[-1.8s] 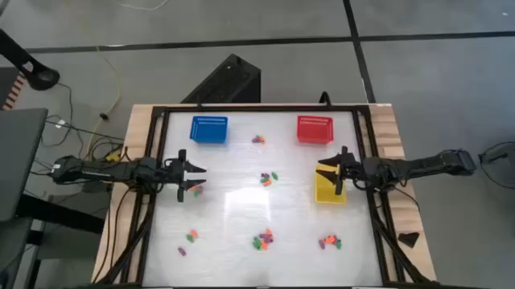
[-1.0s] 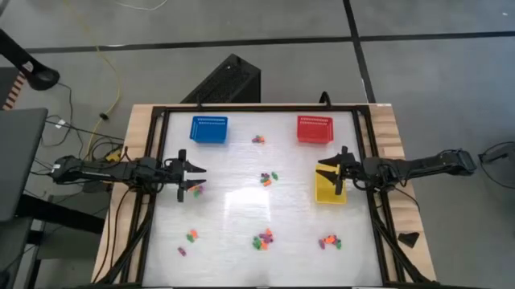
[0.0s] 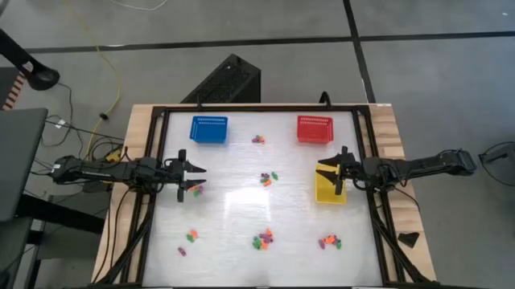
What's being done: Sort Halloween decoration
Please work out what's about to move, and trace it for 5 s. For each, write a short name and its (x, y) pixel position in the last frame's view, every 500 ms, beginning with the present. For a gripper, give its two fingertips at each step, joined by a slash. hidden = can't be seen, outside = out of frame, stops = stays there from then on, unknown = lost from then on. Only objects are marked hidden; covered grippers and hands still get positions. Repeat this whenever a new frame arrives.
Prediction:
robot's left gripper: (206, 172)/(206, 180) (206, 172)/(207, 180) (206, 172)/(206, 180) (204, 157)/(205, 164) (207, 164)/(206, 173) (212, 165)/(212, 174) stops
robot's right gripper: (315, 171)/(317, 162) (315, 171)/(317, 162) (315, 171)/(317, 162) (315, 164)/(318, 154) (312, 152)/(314, 142) (283, 198)/(284, 186) (265, 231)/(266, 219) (260, 241)/(260, 230) (261, 240)/(261, 229) (264, 238)/(264, 233) (254, 218)/(254, 216)

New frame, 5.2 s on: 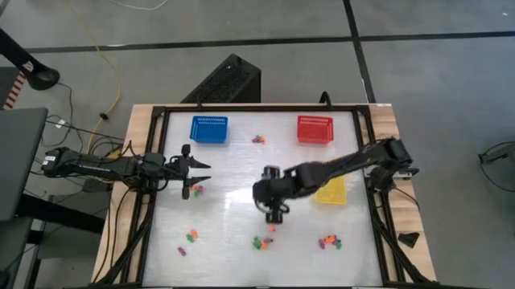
robot's right gripper: (260, 199)/(260, 197) (299, 148)/(300, 146) (311, 126)/(313, 124) (310, 128)/(315, 124) (289, 147)/(294, 142) (285, 213)/(289, 207) (314, 241)/(319, 237) (325, 241)/(330, 238) (328, 241)/(336, 235) (328, 243)/(335, 237) (327, 240)/(328, 239)

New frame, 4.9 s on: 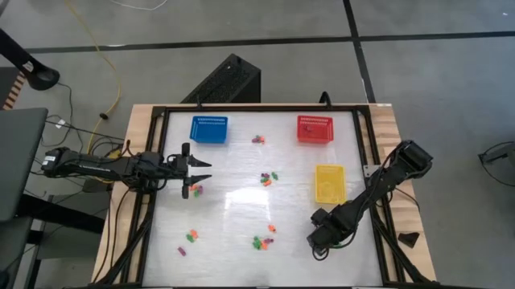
orange Halloween decoration: hidden hidden (278, 206) (233, 146) (206, 128) hidden (220, 139) stops
robot's left gripper: (212, 166)/(212, 175) (212, 166)/(212, 175) (212, 166)/(212, 175) (210, 161)/(211, 169) (210, 162)/(211, 170) (209, 163)/(211, 171) (209, 163)/(211, 171) (209, 174)/(209, 181) (209, 187)/(211, 193) (191, 231)/(192, 239) (191, 233)/(189, 242)
robot's right gripper: (329, 241)/(331, 239) (315, 229)/(316, 227) (277, 206)/(277, 204) (233, 148)/(234, 146) (207, 130)/(208, 129) (206, 129)/(210, 124) (219, 133)/(223, 125) (264, 187)/(262, 176) (269, 207)/(267, 197) (277, 207)/(276, 198) (274, 206)/(273, 197)

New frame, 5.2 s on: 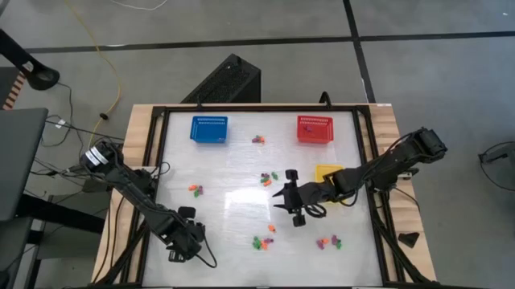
green Halloween decoration: hidden hidden hidden (281, 201) (311, 189) hidden (322, 192) hidden hidden hidden (322, 192)
robot's left gripper: (190, 233)/(189, 242) (189, 237)/(189, 238) (230, 221)/(230, 222) (281, 199)/(281, 200) (317, 190)/(317, 190) (325, 187)/(325, 190) (312, 174)/(312, 184) (255, 155)/(254, 166) (226, 178)/(226, 188) (225, 189)/(223, 199) (224, 196)/(220, 206)
robot's right gripper: (274, 206)/(272, 197) (274, 206)/(273, 197) (284, 203)/(284, 194) (303, 176)/(306, 168) (309, 170)/(314, 162) (310, 173)/(315, 165) (310, 173)/(315, 165) (307, 178)/(312, 170) (281, 212)/(281, 203) (266, 235)/(264, 226) (269, 228)/(270, 220)

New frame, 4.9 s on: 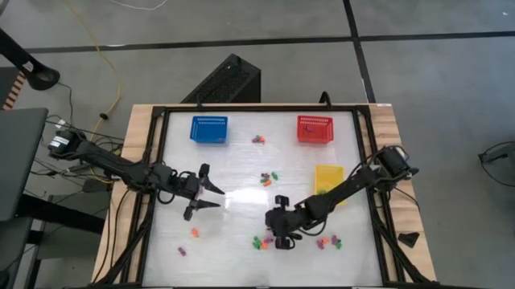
orange Halloween decoration: hidden hidden hidden hidden (252, 198) (217, 142) (209, 131) (204, 135) (200, 137) stops
robot's left gripper: (224, 195)/(221, 205) (224, 196)/(220, 206) (224, 196)/(220, 206) (224, 196)/(220, 206) (224, 196)/(221, 206) (223, 192)/(221, 202) (215, 196)/(214, 206) (208, 184)/(208, 193) stops
robot's right gripper: (268, 230)/(268, 222) (270, 230)/(271, 220) (269, 236)/(270, 224) (271, 232)/(271, 228) (248, 195)/(248, 192) (212, 137)/(213, 134) (206, 131)/(207, 128) (210, 128)/(213, 121) (244, 140)/(247, 130) (266, 193)/(264, 181) (269, 179)/(271, 169)

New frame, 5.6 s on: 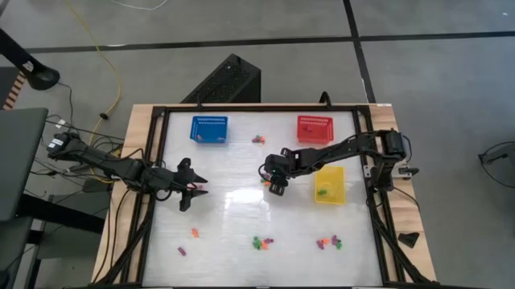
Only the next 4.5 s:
robot's right gripper: (271, 178)/(274, 169) (274, 175)/(275, 171) (274, 176)/(274, 174) (270, 186)/(270, 185) (272, 186)/(273, 182) (270, 182)/(270, 174) (273, 180)/(272, 172) (279, 179)/(279, 177) (301, 190)/(302, 187) (324, 191)/(325, 188)

